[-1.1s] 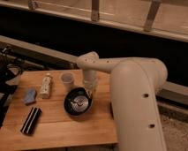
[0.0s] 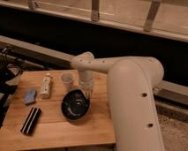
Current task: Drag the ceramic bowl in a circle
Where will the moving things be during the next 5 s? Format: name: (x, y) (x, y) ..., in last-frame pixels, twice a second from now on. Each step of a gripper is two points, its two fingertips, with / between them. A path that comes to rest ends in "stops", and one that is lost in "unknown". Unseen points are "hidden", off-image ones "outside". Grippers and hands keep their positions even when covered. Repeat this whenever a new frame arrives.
black ceramic bowl: (76, 105) (80, 107) (88, 115) (87, 119) (79, 120) (73, 119) (69, 115) (66, 112) (62, 112) (58, 113) (57, 113)
robot's right gripper: (87, 99)/(89, 98) (93, 100)/(95, 99) (105, 109)/(107, 109) (99, 115)/(102, 113) (91, 111)/(92, 111) (84, 109)/(85, 108) (82, 105)/(83, 104) (77, 102)/(78, 101) (72, 101)/(73, 101) (70, 103)/(71, 102) (69, 102)/(70, 101)

